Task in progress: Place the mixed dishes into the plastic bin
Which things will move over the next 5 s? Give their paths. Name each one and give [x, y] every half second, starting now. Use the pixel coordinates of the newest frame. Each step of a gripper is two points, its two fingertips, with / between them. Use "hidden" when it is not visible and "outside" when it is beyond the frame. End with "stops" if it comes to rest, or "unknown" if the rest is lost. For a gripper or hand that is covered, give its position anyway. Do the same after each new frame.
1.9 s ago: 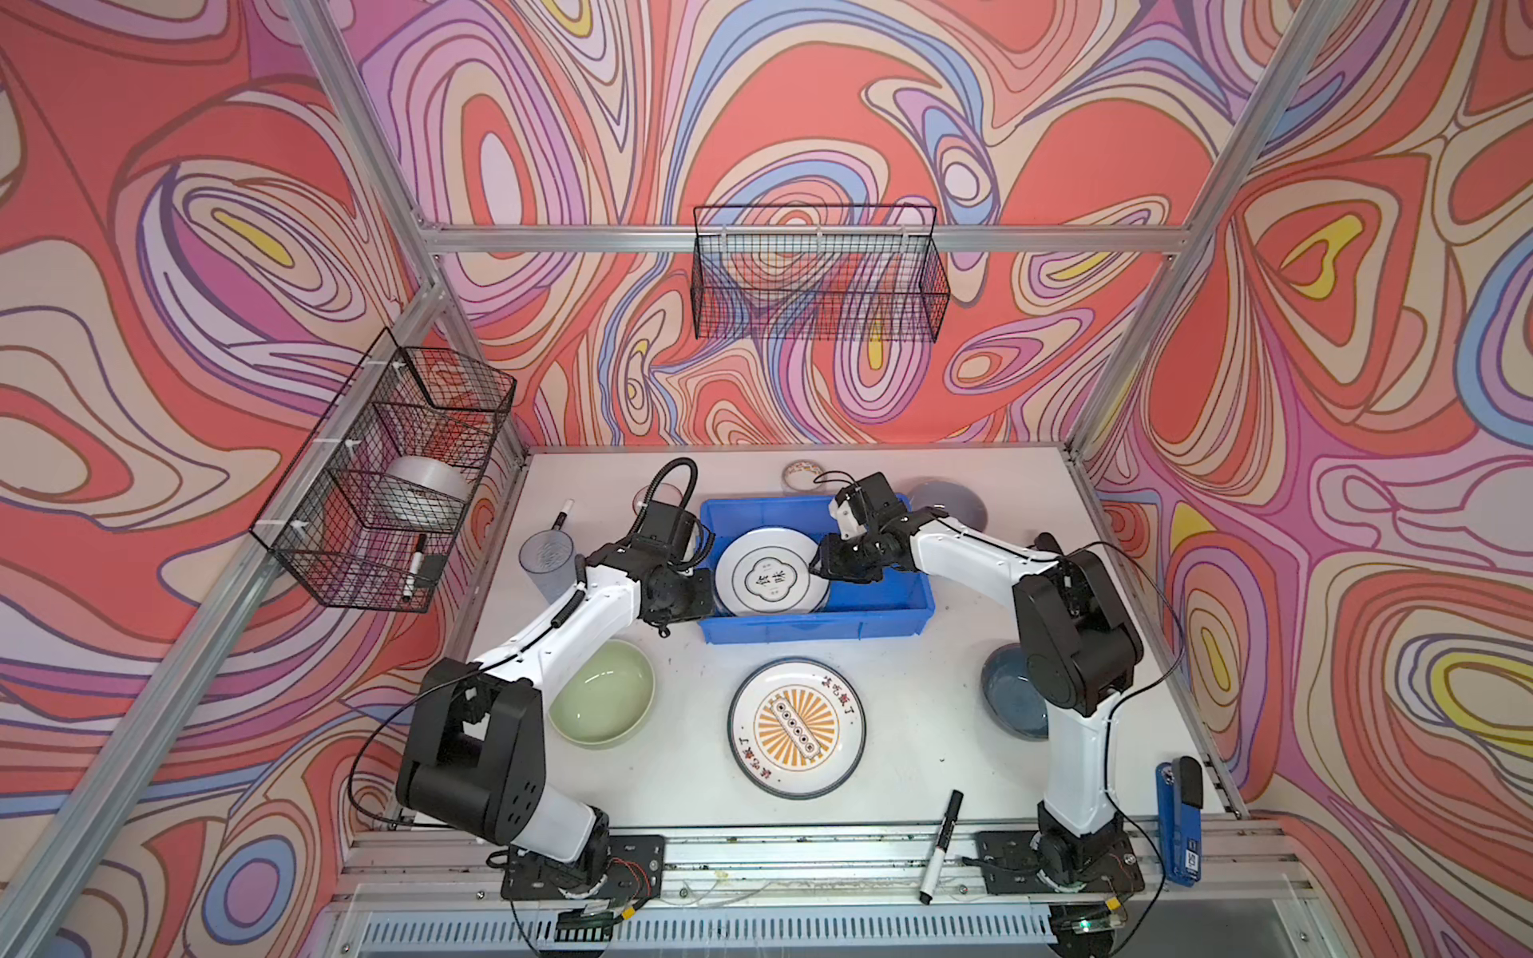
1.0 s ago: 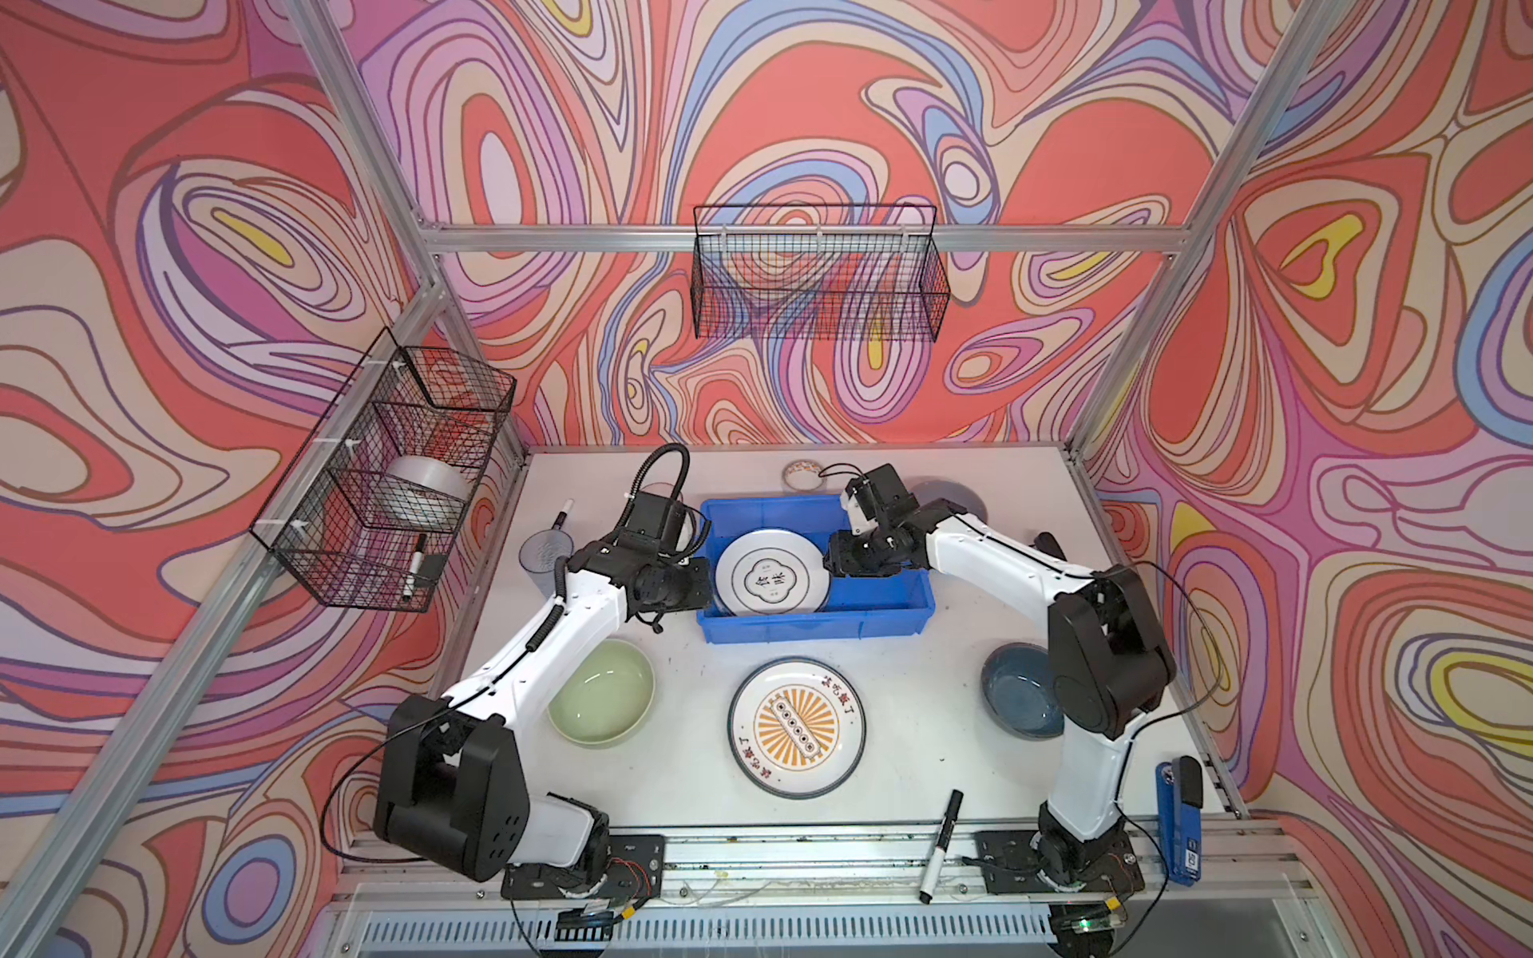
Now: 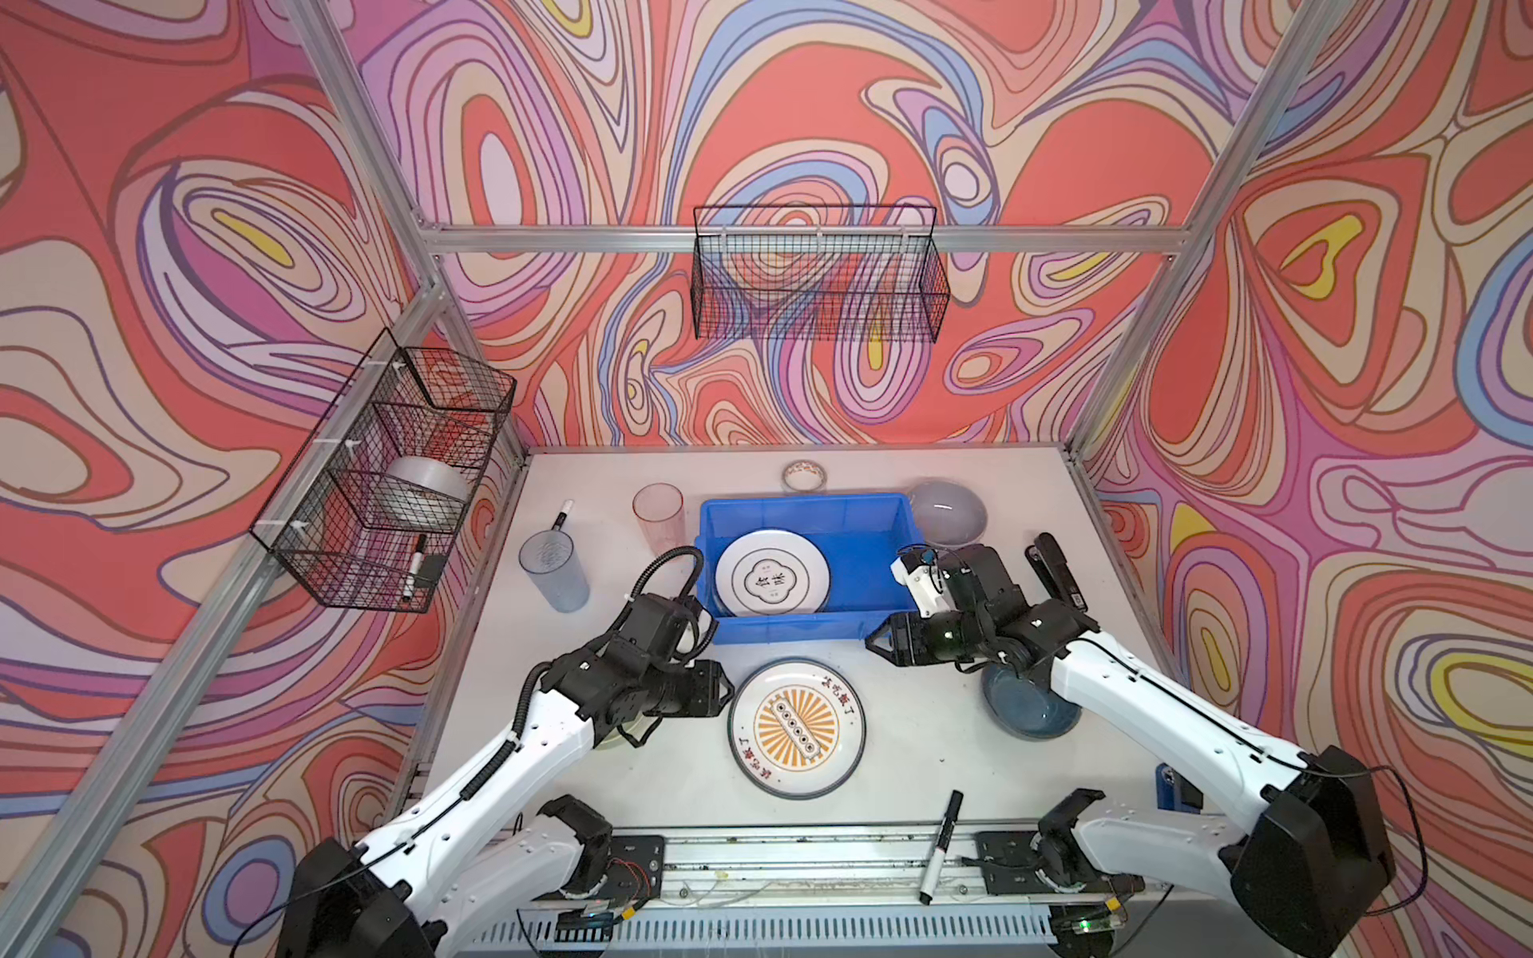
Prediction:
orange sunburst plate: [798, 726] [798, 726] [798, 726] [800, 728] [804, 725] [807, 723] [808, 713] [819, 687] [830, 644] [835, 574] [821, 552]
robot's left gripper: [710, 693]/[733, 692] [714, 735]/[727, 734] [726, 738]/[736, 737] [732, 738]/[739, 737] [733, 735]/[740, 734] [741, 729]/[747, 728] [737, 725]/[750, 724] [713, 677]/[740, 675] [679, 628]/[706, 623] [690, 600]/[711, 597] [694, 602]/[709, 601]
robot's right gripper: [867, 644]/[889, 642] [872, 700]/[892, 700] [860, 714]/[874, 715] [856, 714]/[867, 715] [855, 712]/[864, 714] [846, 711]/[854, 713] [848, 697]/[851, 697] [867, 685]/[870, 685] [878, 628]/[881, 628] [882, 557]/[885, 557] [866, 538]/[869, 538]

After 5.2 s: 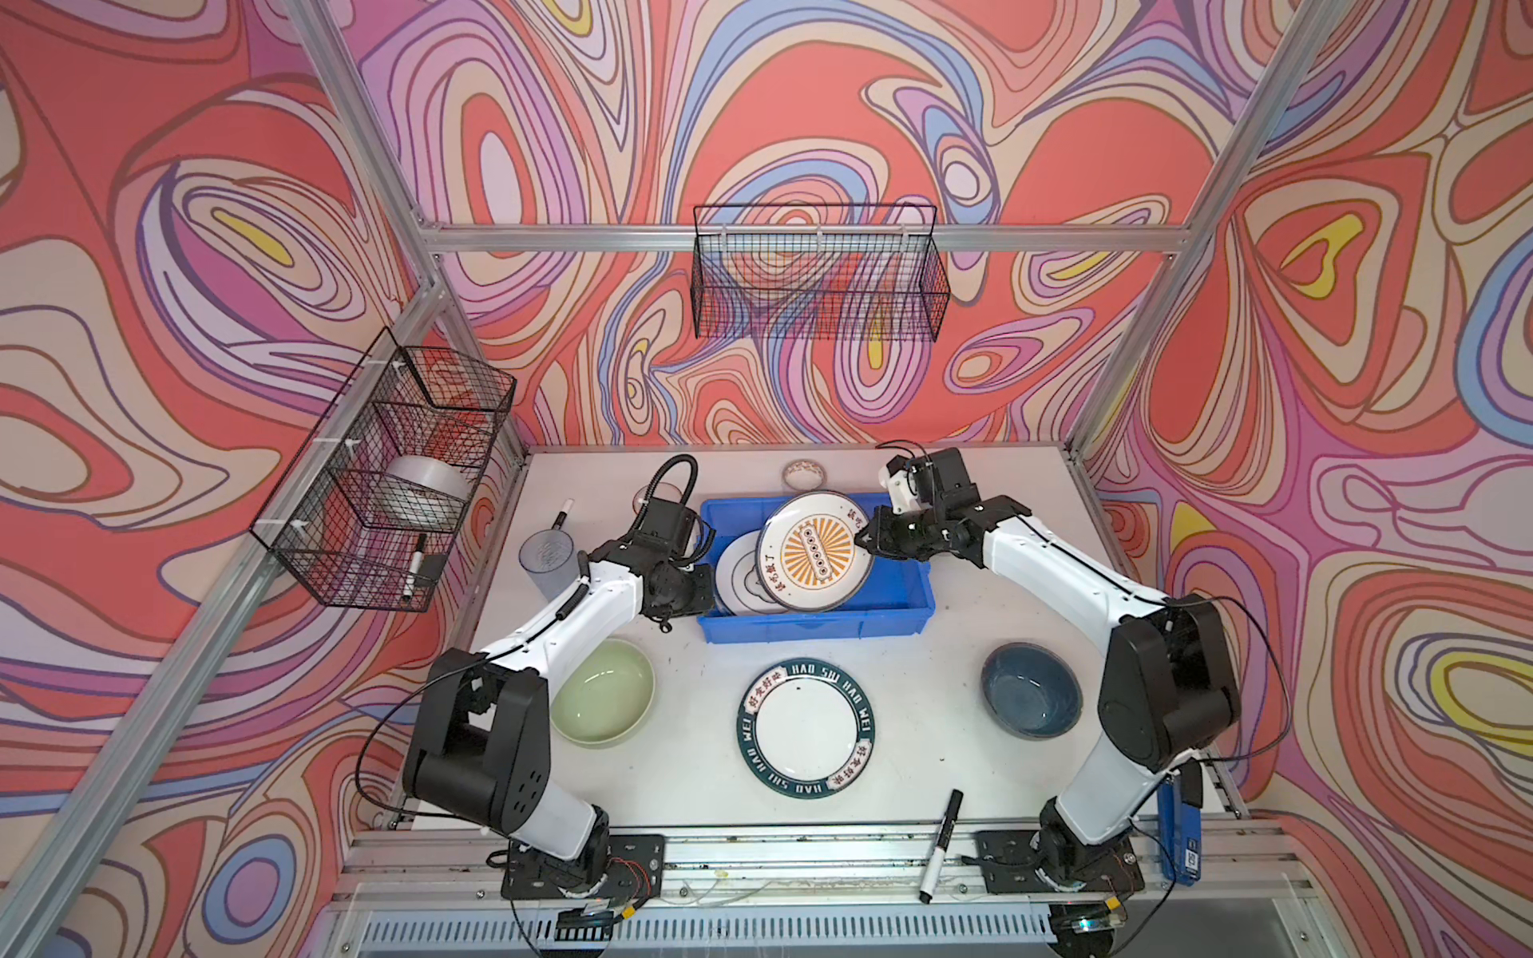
orange sunburst plate: [814, 551] [798, 558] [786, 566] [779, 570] stops
robot's left gripper: [697, 601]/[707, 600] [700, 601]/[707, 600] [701, 601]/[707, 600] [701, 601]/[707, 600] [701, 601]/[707, 600] [701, 601]/[707, 600] [701, 601]/[707, 600] [700, 601]/[706, 600] [692, 600]/[712, 597] [682, 602]/[714, 598] [719, 677]/[745, 677]
robot's right gripper: [856, 540]/[859, 541] [839, 547]/[841, 548] [825, 556]/[827, 557] [809, 567]/[822, 570] [806, 569]/[830, 570] [807, 572]/[834, 572] [805, 579]/[836, 576] [797, 585]/[827, 582] [807, 576]/[841, 571] [839, 571]/[872, 568] [862, 657]/[891, 654]

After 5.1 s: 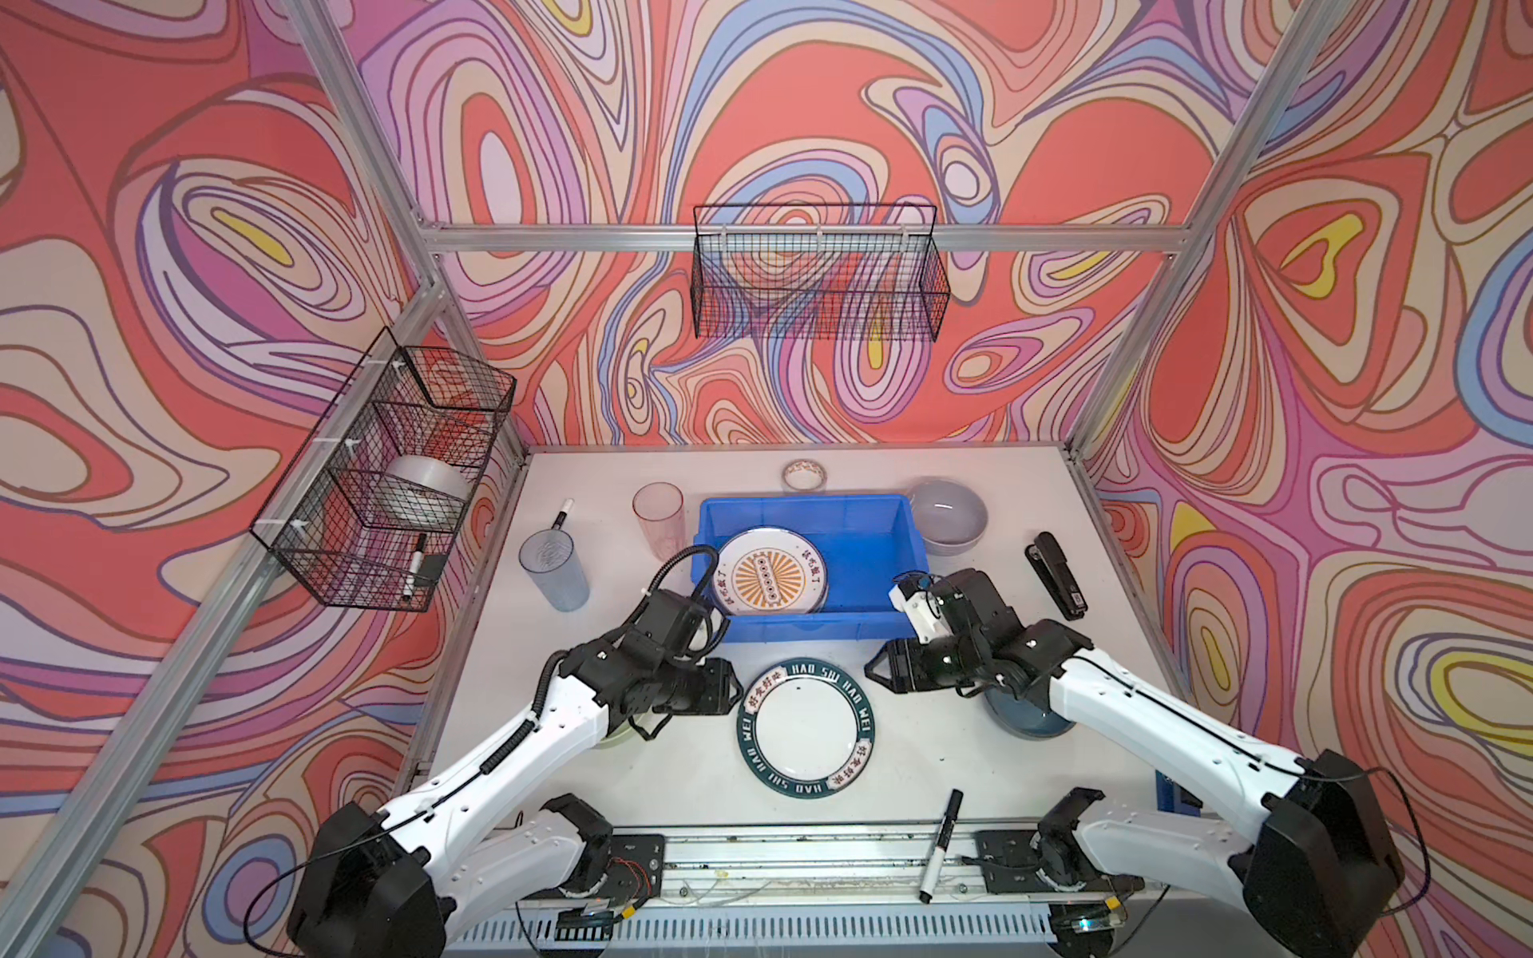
white plate with dark green rim: [805, 728] [805, 728] [805, 728] [806, 731] [810, 737] [812, 733] [814, 725] [814, 683] [807, 596] [819, 556] [802, 558]
robot's left gripper: [718, 695]/[742, 694] [730, 729]/[752, 728] [736, 736]/[751, 735] [740, 733]/[747, 733] [746, 729]/[750, 728] [745, 730]/[753, 729] [729, 707]/[750, 705] [682, 630]/[715, 627] [685, 608]/[710, 606] [694, 603]/[714, 601] [698, 603]/[709, 602]
robot's right gripper: [866, 673]/[895, 670] [861, 709]/[886, 711] [853, 712]/[875, 716] [842, 710]/[861, 714] [844, 712]/[856, 715] [848, 709]/[853, 710] [855, 701]/[858, 702] [859, 652]/[861, 652] [851, 569]/[854, 569] [860, 538]/[863, 538] [842, 539]/[845, 539]

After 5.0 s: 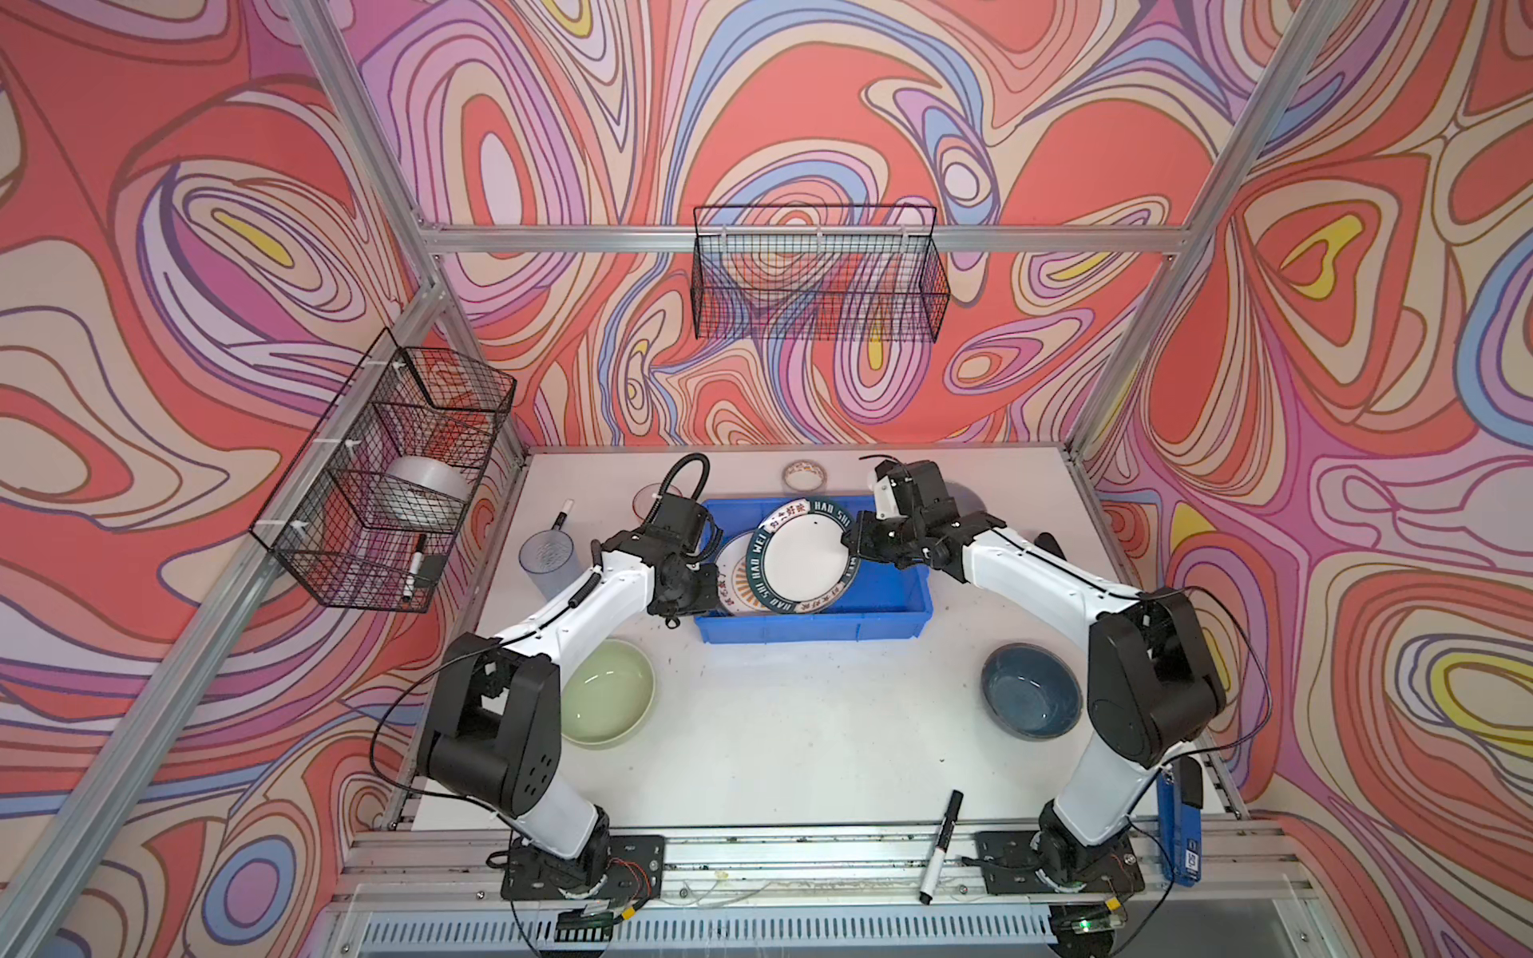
white plate with dark green rim: [802, 558] [788, 565] [783, 570] [779, 571] stops
robot's left gripper: [698, 603]/[709, 602] [698, 603]/[708, 602] [699, 603]/[709, 602] [702, 604]/[712, 603] [703, 604]/[713, 603] [703, 604]/[713, 603] [703, 604]/[712, 604] [702, 604]/[713, 604] [681, 597]/[705, 595] [647, 642]/[679, 635] [642, 697]/[666, 689]
robot's right gripper: [842, 539]/[845, 539] [828, 551]/[830, 552] [820, 554]/[831, 557] [821, 561]/[839, 565] [808, 568]/[831, 570] [813, 569]/[843, 569] [804, 581]/[833, 580] [799, 583]/[828, 582] [821, 574]/[853, 573] [844, 574]/[877, 573] [864, 604]/[896, 602]

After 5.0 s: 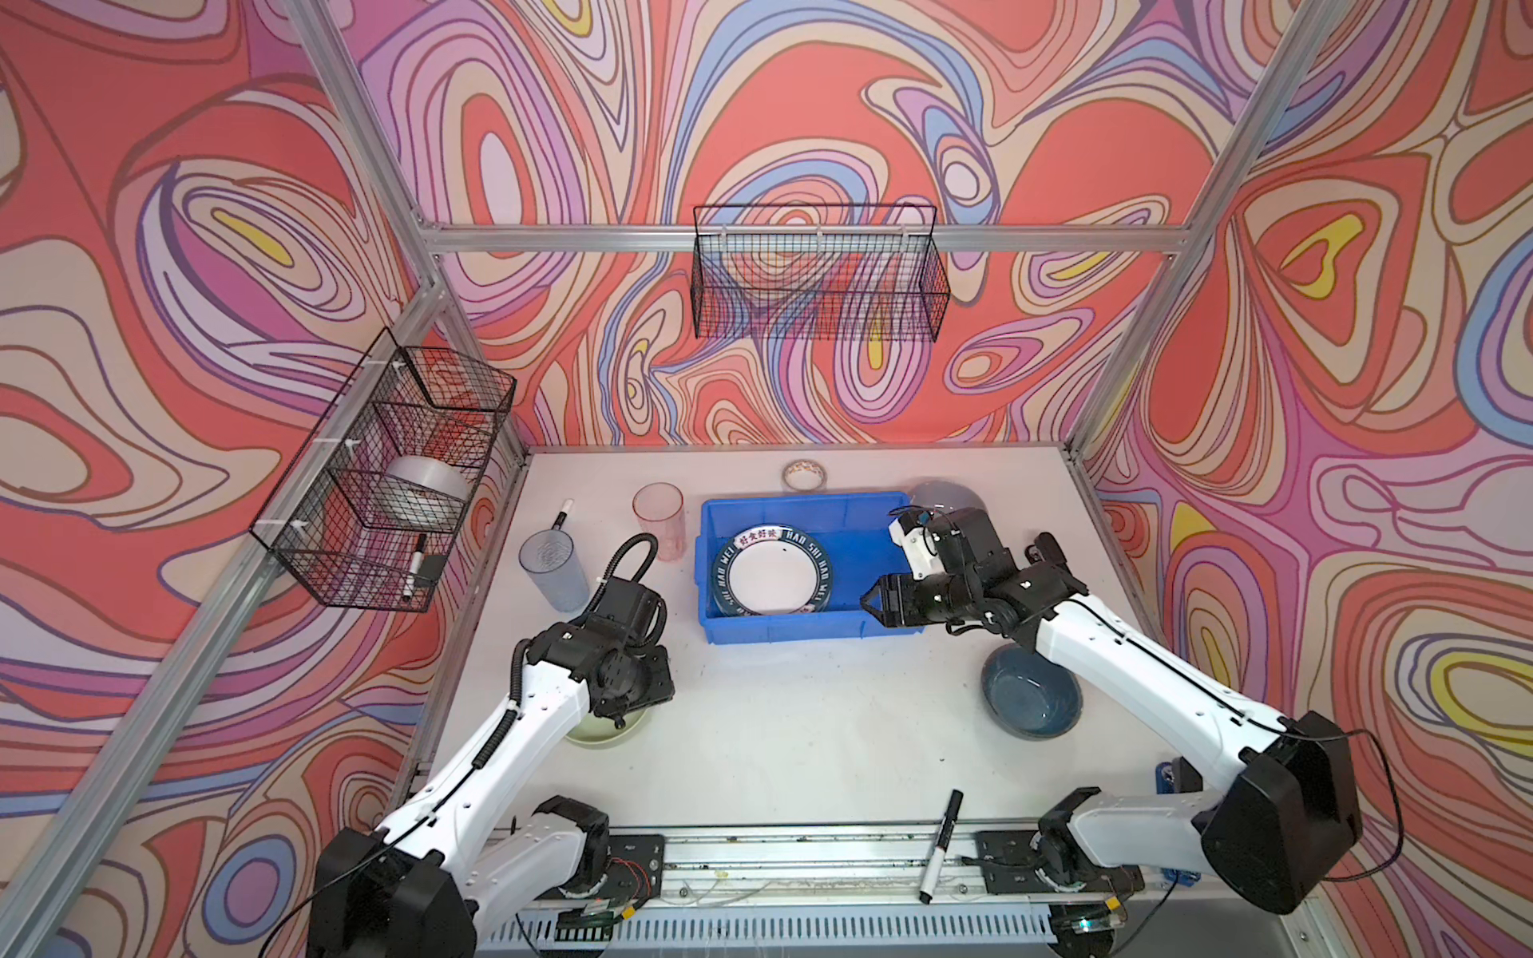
light green bowl: [601, 692] [605, 707] [631, 717] [673, 721] [685, 721] [685, 721] [689, 723] [702, 714] [715, 671] [761, 592] [784, 560]
robot's left gripper: [641, 695]/[666, 687] [657, 706]/[668, 705] [677, 712]/[680, 712] [732, 725]/[740, 726] [673, 705]/[709, 703] [614, 733]/[646, 722] [633, 749]/[646, 743] [645, 740]/[649, 739] [658, 678]/[662, 677] [707, 595]/[711, 595] [742, 560]/[746, 560]
robot's right gripper: [862, 602]/[895, 600] [870, 617]/[902, 615] [882, 626]/[916, 626] [890, 624]/[924, 626] [890, 629]/[924, 631] [875, 627]/[907, 628] [872, 626]/[904, 627] [880, 627]/[913, 628] [887, 629]/[921, 630] [895, 627]/[930, 628] [900, 628]/[935, 628]

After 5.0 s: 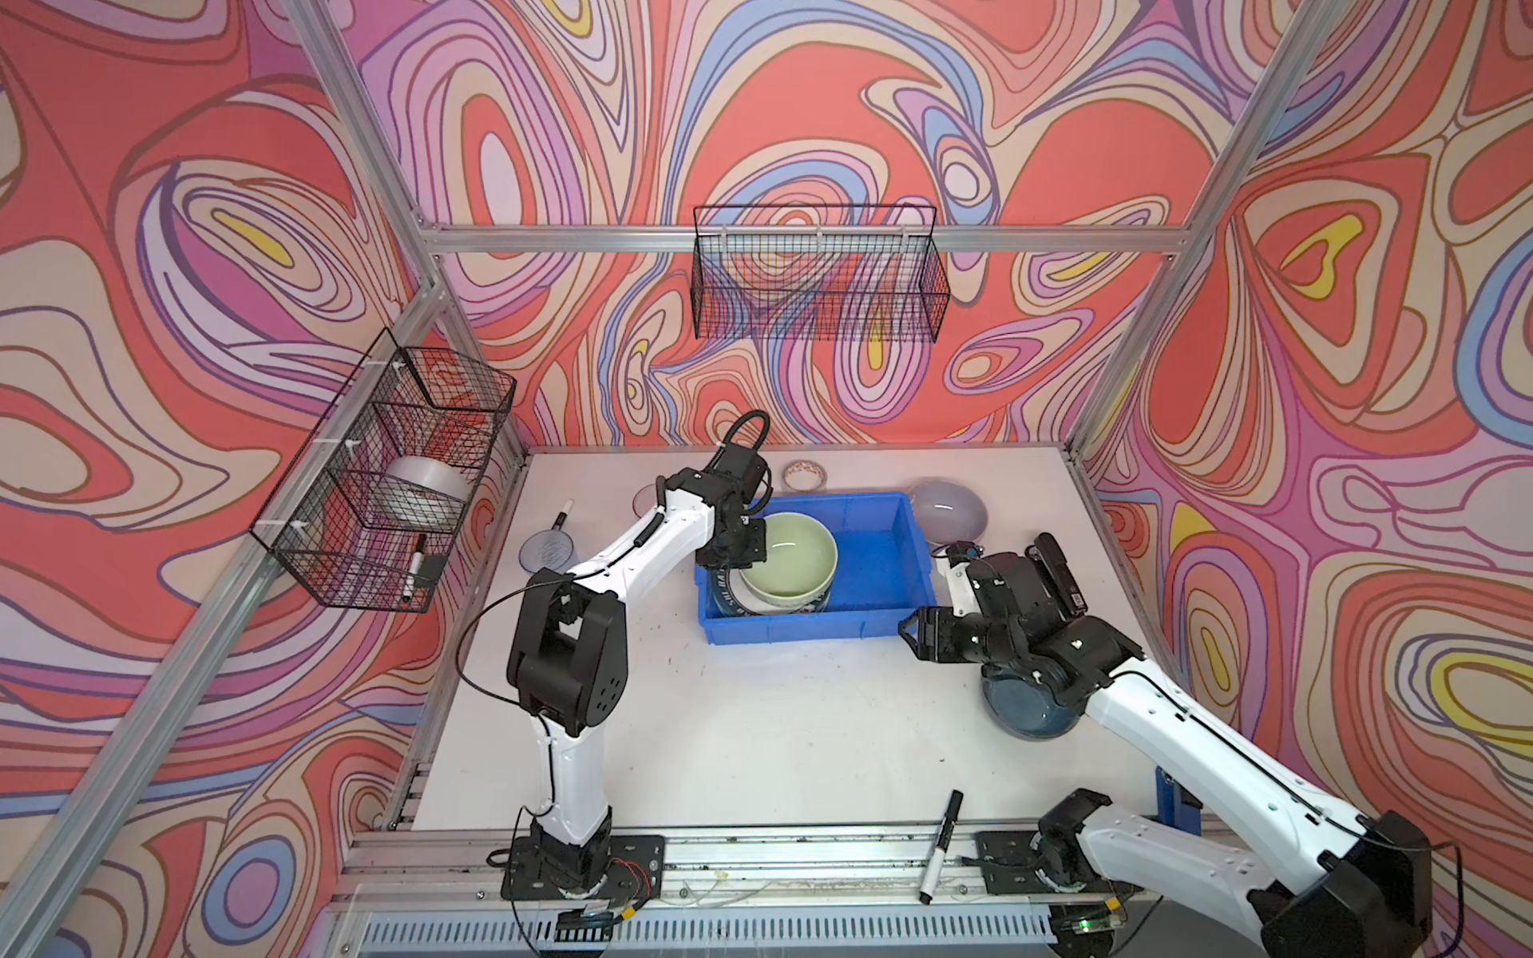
robot's left gripper: [743, 561]/[747, 560] [739, 562]/[743, 562] [735, 560]/[739, 560] [734, 558]/[737, 558] [728, 550]/[743, 549] [711, 536]/[739, 534] [675, 597]/[713, 593] [669, 613]/[706, 608] [663, 622]/[700, 617] [658, 629]/[696, 624] [650, 634]/[697, 628]
robot's right gripper: [900, 628]/[935, 629] [905, 631]/[942, 631] [908, 633]/[944, 634] [908, 635]/[944, 635] [909, 634]/[945, 635] [915, 613]/[959, 618] [948, 547]/[988, 559] [973, 523]/[998, 532] [973, 523]/[990, 528] [979, 530]/[984, 531] [982, 532]/[986, 534]

